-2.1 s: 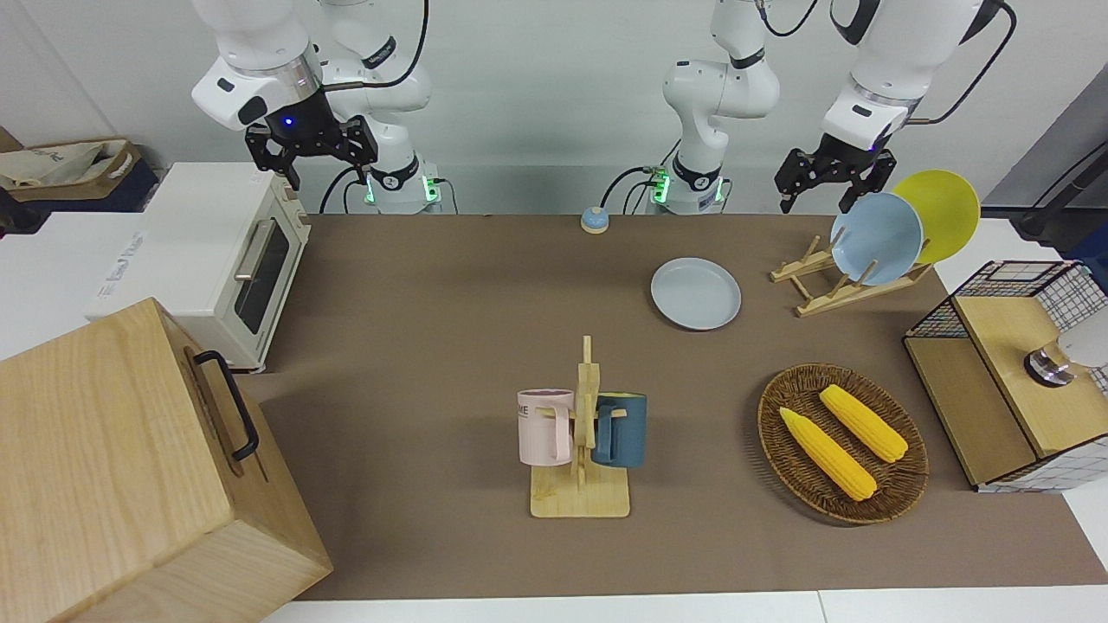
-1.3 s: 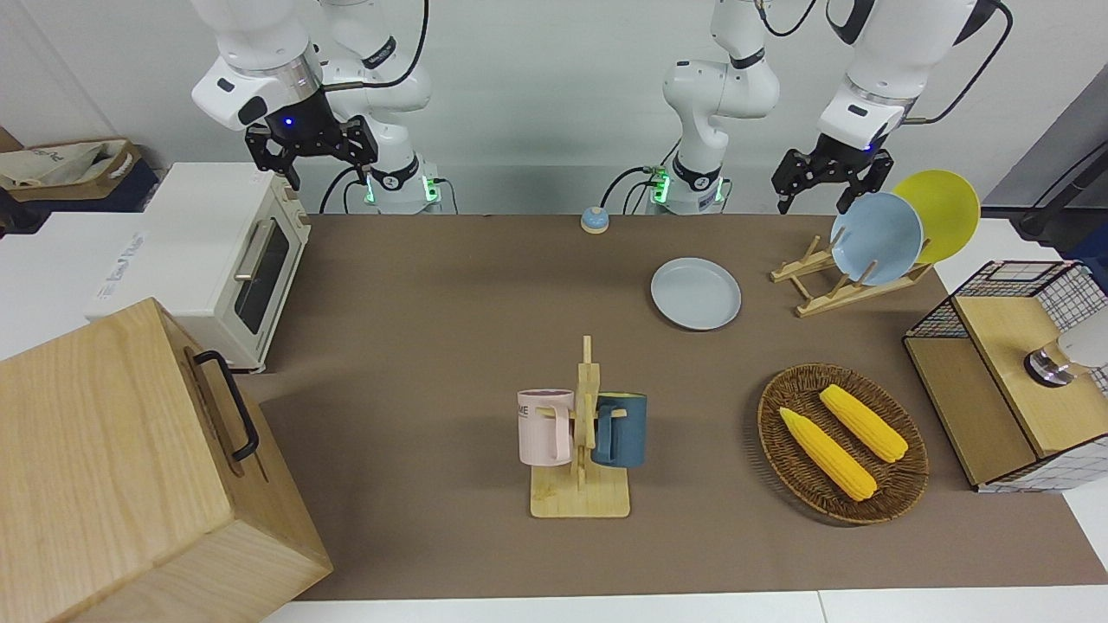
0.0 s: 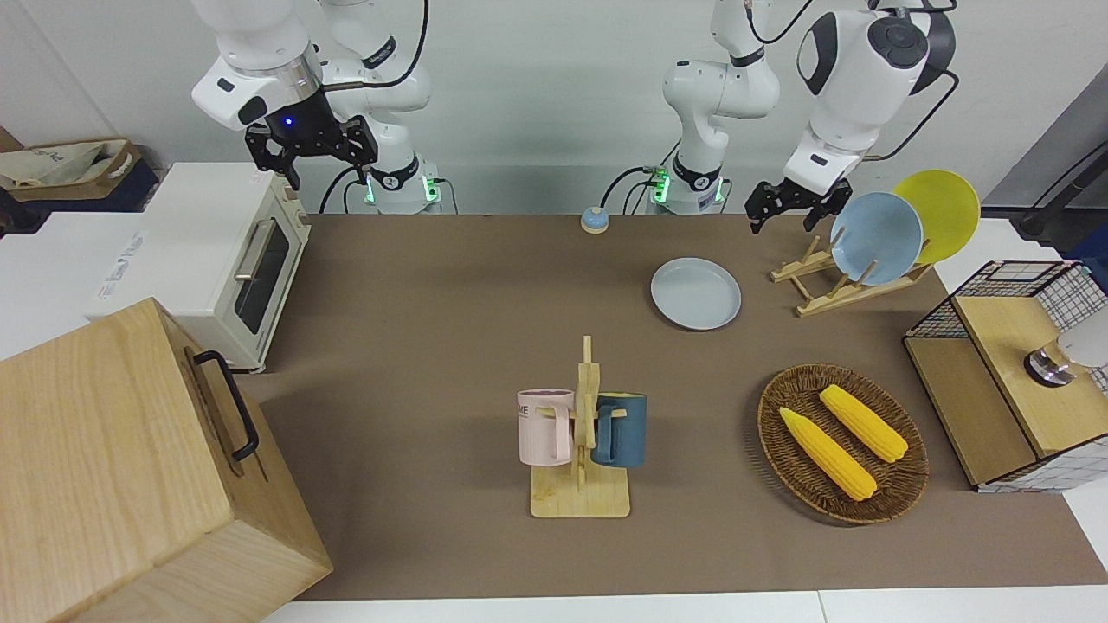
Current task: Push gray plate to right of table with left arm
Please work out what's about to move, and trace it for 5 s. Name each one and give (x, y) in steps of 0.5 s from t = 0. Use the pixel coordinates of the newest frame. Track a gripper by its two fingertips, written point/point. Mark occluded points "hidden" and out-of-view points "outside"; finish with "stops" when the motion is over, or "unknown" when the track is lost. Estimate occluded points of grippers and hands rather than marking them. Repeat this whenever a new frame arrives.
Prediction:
gray plate: (696, 294) (696, 294) (696, 294) (696, 294) (696, 294) (696, 294) (694, 294) (686, 294) (686, 294) (681, 296) (672, 297)
robot's left gripper: (755, 231)/(804, 227) (737, 245)/(782, 243) (723, 255)/(767, 254) (713, 272)/(755, 270) (707, 286)/(747, 285) (702, 294)/(742, 293) (711, 298)/(735, 297) (722, 299)/(726, 298) (722, 299)/(726, 299) (716, 299)/(719, 299) (707, 300)/(710, 300)

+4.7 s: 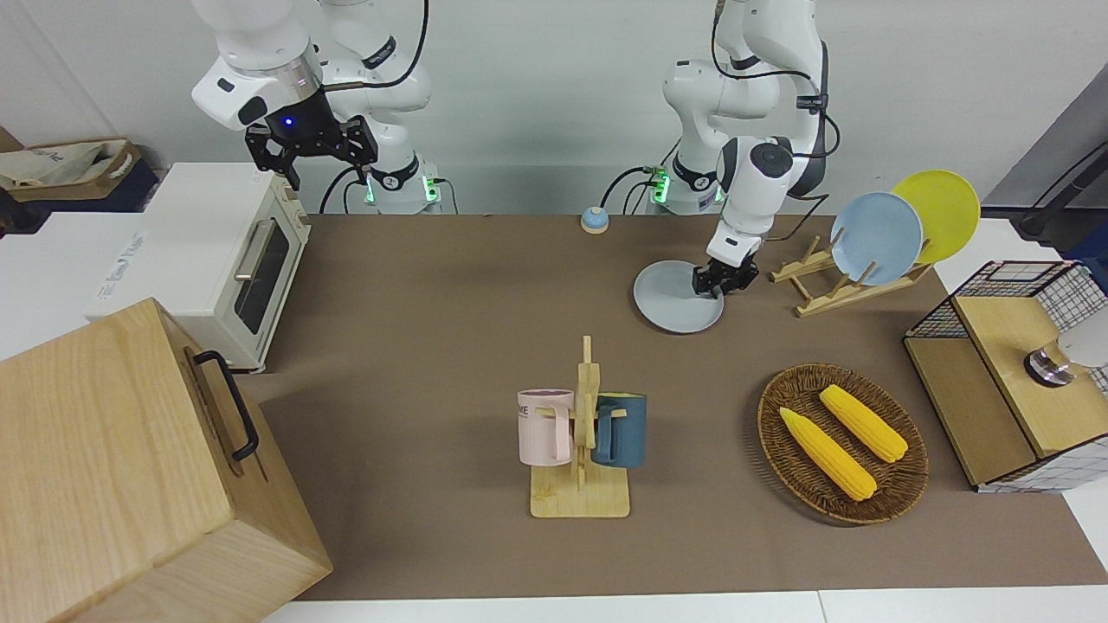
gray plate: (679, 296) (669, 297) (652, 298) (627, 298) (595, 299) (562, 301) (530, 303) (498, 303) (488, 303) (488, 303) (502, 308)
robot's left gripper: (713, 300)/(716, 300) (704, 300)/(707, 300) (685, 309)/(685, 309) (663, 309)/(663, 309) (634, 308)/(634, 308) (603, 306)/(603, 306) (567, 309)/(567, 309) (531, 306)/(531, 306) (526, 309)/(527, 308) (516, 314)/(541, 310) (543, 320)/(583, 313)

